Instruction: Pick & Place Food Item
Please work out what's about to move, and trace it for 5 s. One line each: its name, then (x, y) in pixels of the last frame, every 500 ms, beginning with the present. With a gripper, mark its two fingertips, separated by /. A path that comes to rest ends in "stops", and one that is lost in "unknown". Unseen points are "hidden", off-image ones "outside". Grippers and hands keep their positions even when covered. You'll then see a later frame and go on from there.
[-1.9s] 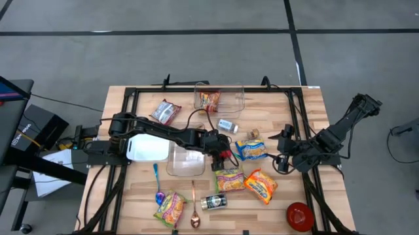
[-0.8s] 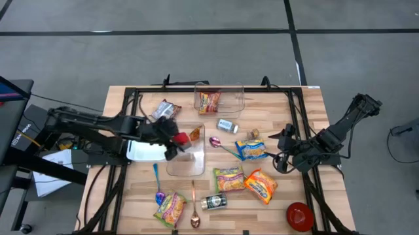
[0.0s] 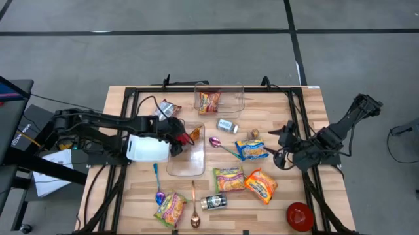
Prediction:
robot's left gripper: (182, 136)/(184, 143) (183, 133)/(184, 141) (183, 126)/(184, 138) (181, 124)/(182, 135) (182, 124)/(182, 135) (184, 128)/(185, 139) (182, 156)/(180, 164) (185, 169)/(182, 181) (186, 188)/(181, 201) (174, 201)/(170, 214) (175, 201)/(172, 211)
robot's right gripper: (263, 147)/(268, 132) (263, 146)/(268, 132) (263, 147)/(268, 132) (263, 147)/(268, 132) (263, 147)/(268, 132) (263, 147)/(268, 133) (262, 147)/(267, 133) (262, 147)/(266, 133) (259, 149)/(263, 134) (258, 152)/(262, 137) (255, 158)/(258, 143)

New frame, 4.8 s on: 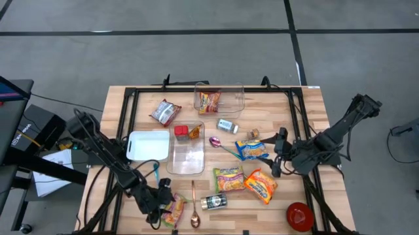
green and pink ramen packet: (171, 210) (171, 211) (170, 212) (171, 212) (171, 212) (172, 212) (173, 212) (182, 177) (192, 133) (200, 106) (208, 91)
robot's left gripper: (175, 202)/(171, 213) (174, 203)/(172, 210) (173, 204)/(171, 211) (171, 205)/(168, 214) (173, 206)/(171, 212) (171, 210)/(171, 211) (172, 212)/(172, 212) (177, 190)/(177, 190) (190, 131)/(190, 131) (207, 96)/(207, 96) (212, 83)/(212, 83)

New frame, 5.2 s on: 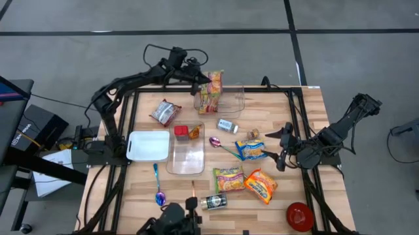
green and pink ramen packet: (211, 85) (208, 95) (206, 99) stops
robot's left gripper: (211, 83)/(211, 83) (208, 92)/(208, 92) (207, 96)/(207, 96) (206, 95)/(206, 96) (206, 92)/(207, 96) (207, 85)/(208, 91) (206, 101)/(204, 108) (192, 118)/(190, 128) stops
robot's right gripper: (261, 150)/(265, 135) (261, 150)/(265, 135) (261, 150)/(265, 135) (261, 150)/(265, 135) (261, 150)/(265, 135) (261, 150)/(265, 135) (263, 148)/(268, 133) (263, 147)/(268, 133) (259, 147)/(264, 133) (251, 158)/(254, 144) (253, 165)/(255, 152)

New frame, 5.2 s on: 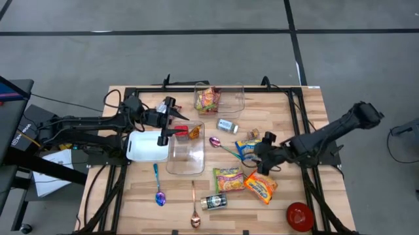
blue ramen packet: (251, 149) (251, 149) (251, 149) (251, 149) (250, 151) (250, 151) (247, 150) (241, 130) (233, 105) (230, 97) (228, 101)
robot's left gripper: (190, 121)/(188, 130) (190, 121)/(188, 130) (190, 121)/(188, 130) (190, 121)/(188, 131) (190, 121)/(189, 131) (190, 121)/(189, 131) (190, 121)/(188, 131) (190, 120)/(189, 130) (191, 115)/(190, 125) (191, 109)/(191, 119) (190, 105)/(192, 115)
robot's right gripper: (252, 158)/(255, 146) (249, 152)/(255, 142) (252, 153)/(254, 141) (250, 152)/(252, 141) (249, 154)/(250, 147) (251, 153)/(251, 151) (250, 150)/(250, 150) (244, 137)/(244, 137) (238, 106)/(238, 106) (230, 92)/(230, 92) (227, 95)/(227, 95)

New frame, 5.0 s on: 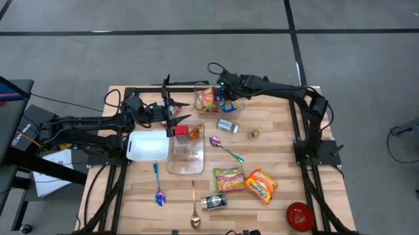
robot's right gripper: (227, 95)/(227, 95) (232, 96)/(232, 96) (230, 93)/(235, 92) (226, 99)/(234, 95) (240, 122)/(245, 114) (255, 153)/(258, 144) (263, 178)/(265, 172) (263, 184)/(265, 179) (262, 189)/(265, 183) (262, 188)/(264, 184) (263, 186)/(263, 186)

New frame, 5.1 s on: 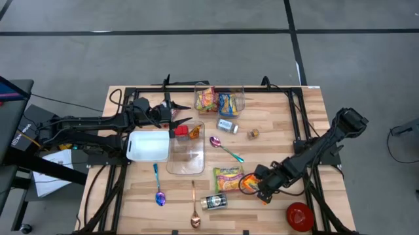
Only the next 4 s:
orange ramen packet: (259, 186) (257, 186) (257, 186) (256, 186) (256, 185) (253, 180) (243, 144) (236, 122) (230, 104)
robot's right gripper: (263, 185)/(263, 185) (261, 182)/(262, 179) (257, 185)/(262, 177) (257, 187)/(261, 179) (258, 184)/(259, 182) (257, 178)/(257, 178) (250, 141)/(250, 141) (239, 97)/(239, 97) (233, 88)/(233, 88)

